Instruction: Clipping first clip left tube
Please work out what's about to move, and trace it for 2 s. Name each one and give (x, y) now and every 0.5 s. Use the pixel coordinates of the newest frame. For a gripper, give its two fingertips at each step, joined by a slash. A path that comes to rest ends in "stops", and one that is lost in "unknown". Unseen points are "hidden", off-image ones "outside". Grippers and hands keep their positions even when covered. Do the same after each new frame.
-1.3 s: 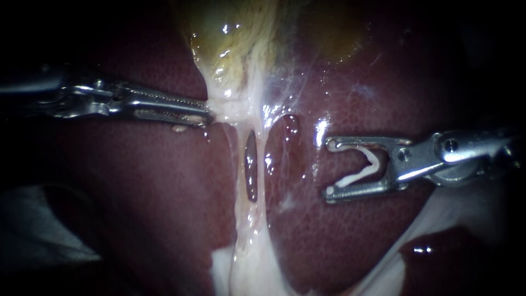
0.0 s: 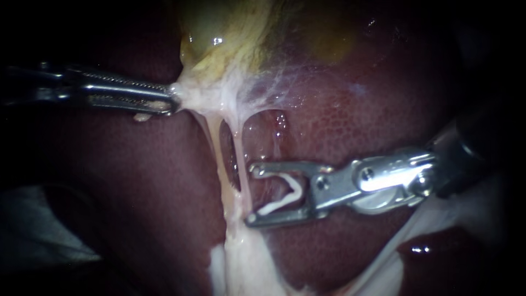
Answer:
white surgical clip: (281, 192) (259, 193) (232, 201) (223, 215) (219, 229)
yellowish cystic duct: (222, 166) (222, 166) (219, 167) (218, 172) (216, 177)
right gripper: (251, 169)/(247, 220) (233, 173)/(228, 219) (206, 181)/(204, 228) (194, 200)/(195, 236) (186, 223)/(190, 243)

